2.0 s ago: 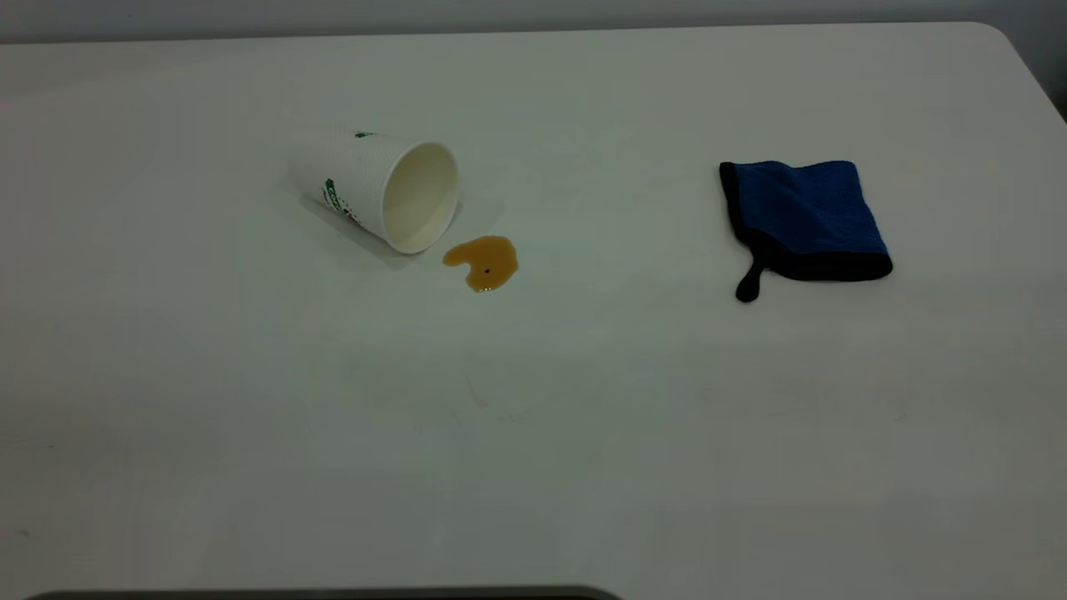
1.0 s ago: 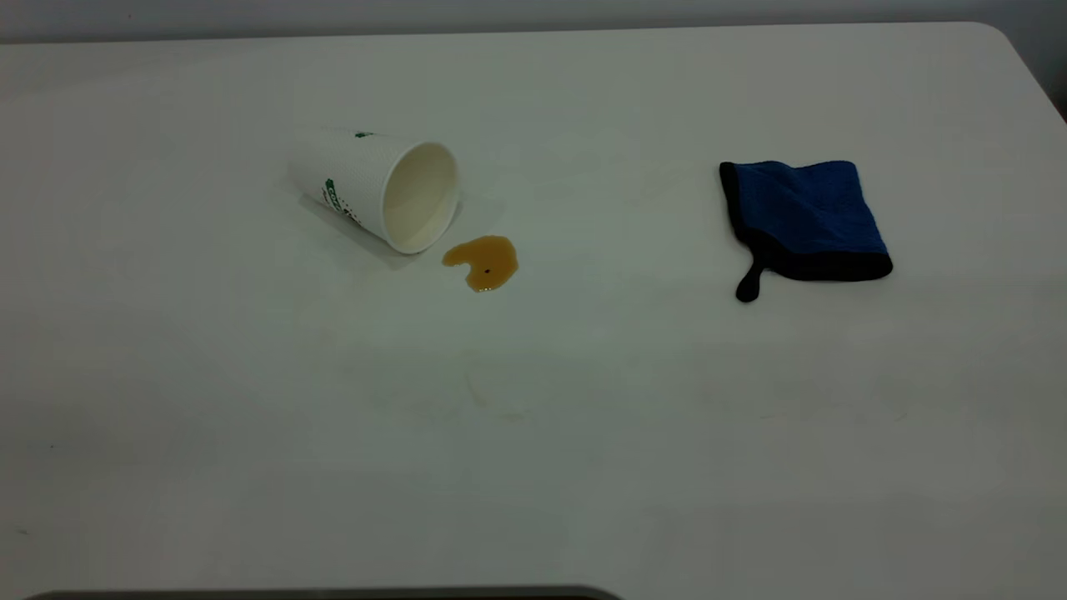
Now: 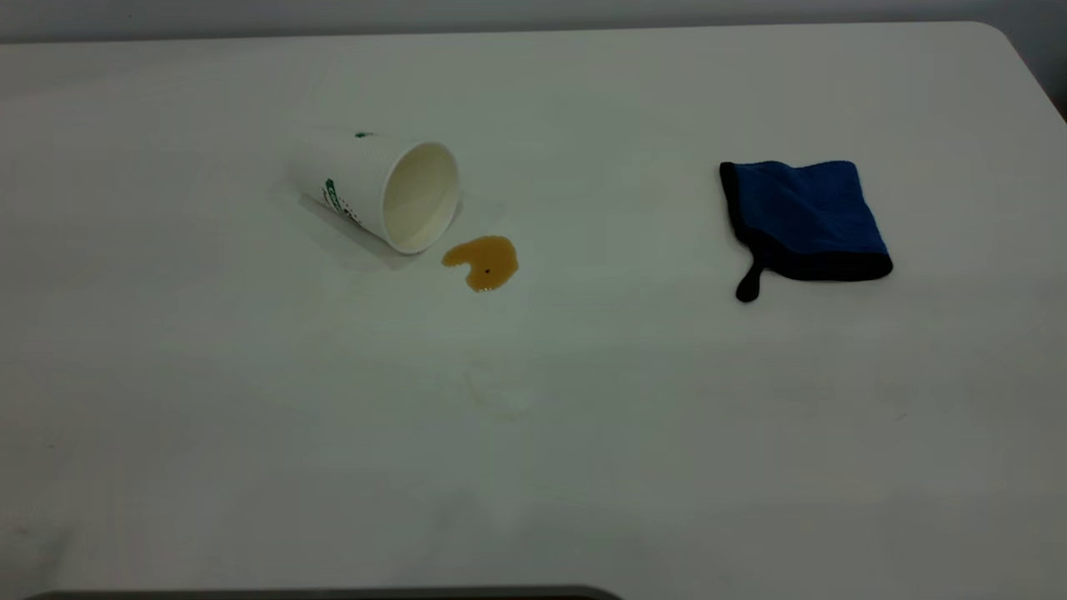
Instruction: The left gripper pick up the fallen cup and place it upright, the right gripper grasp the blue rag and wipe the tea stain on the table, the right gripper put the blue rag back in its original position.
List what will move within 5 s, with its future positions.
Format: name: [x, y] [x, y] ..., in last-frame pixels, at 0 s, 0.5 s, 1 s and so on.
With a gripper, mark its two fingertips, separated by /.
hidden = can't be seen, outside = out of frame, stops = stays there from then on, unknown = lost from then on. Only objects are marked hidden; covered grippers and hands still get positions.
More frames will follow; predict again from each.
white paper cup: [377, 190] [377, 190] [377, 190] [377, 190] [377, 190] [375, 188] [352, 162] [279, 73] [287, 113] [295, 154] [297, 165]
robot's left gripper: outside outside [377, 88]/[434, 140] [467, 88]/[521, 149] [418, 116]/[470, 175] [373, 125]/[426, 180] [357, 112]/[361, 117] [230, 23]/[230, 23] [243, 91]/[243, 91] [240, 124]/[252, 124] [196, 80]/[258, 82]

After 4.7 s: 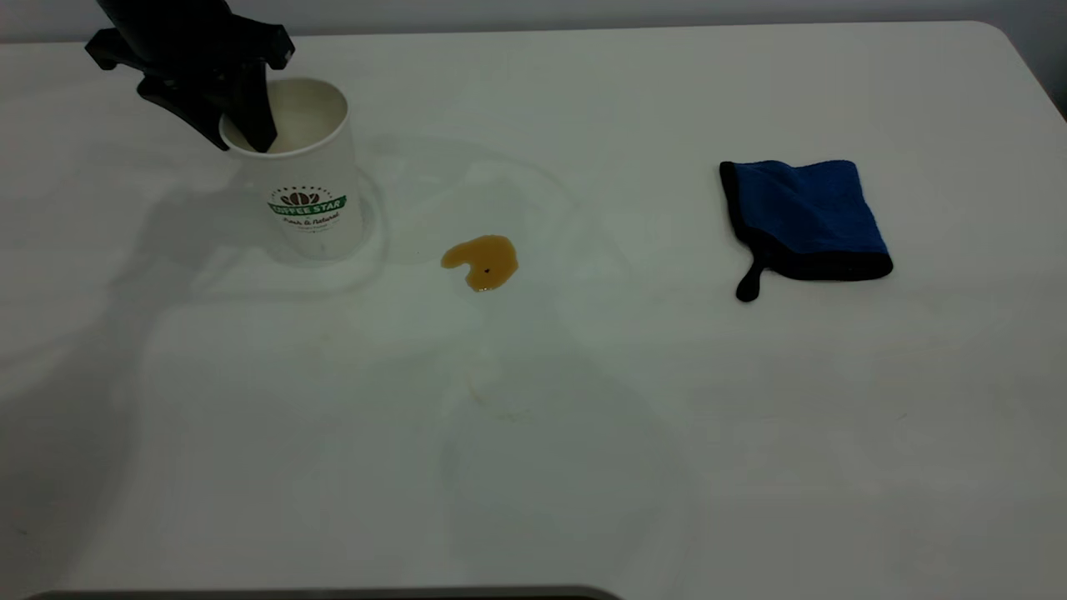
robot's left gripper: [223, 123]/[264, 125] outside outside outside outside outside outside stops
robot's right gripper: outside outside outside outside outside outside outside outside [1033, 95]/outside [830, 164]/[890, 133] [803, 220]/[855, 192]

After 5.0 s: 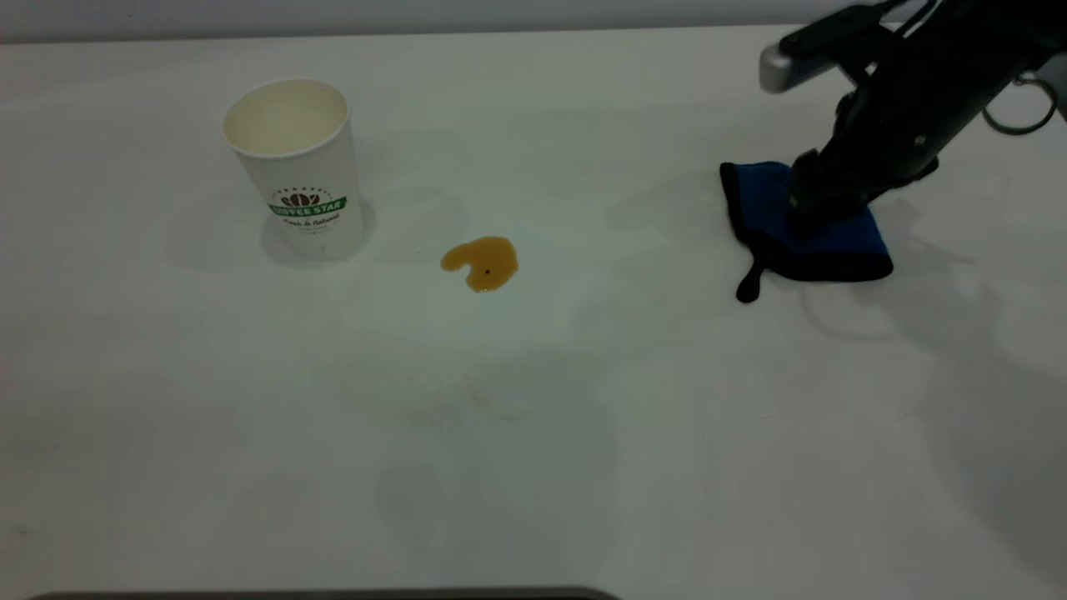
blue rag with black trim: [805, 222] [799, 215] [632, 211] [513, 245] [524, 258] [544, 241] [563, 306] [548, 303] [558, 305] [699, 275] [784, 219]
robot's right gripper: [803, 226]/[854, 197] [807, 221]/[813, 218] [627, 187]/[630, 185] [494, 231]/[496, 229] [552, 277]/[554, 275] [552, 214]/[555, 212] [516, 342]/[519, 341] [600, 255]/[602, 253] [482, 348]/[485, 346] [724, 247]/[727, 245] [778, 187]/[798, 179]

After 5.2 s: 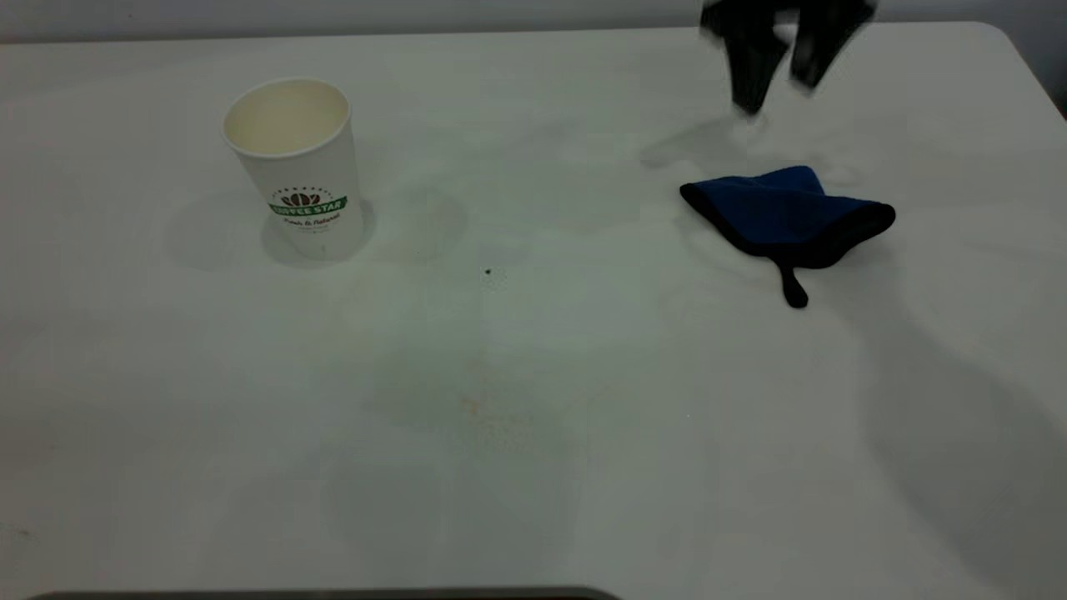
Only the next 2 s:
robot's right gripper: [741, 98]/[797, 76] outside outside outside outside

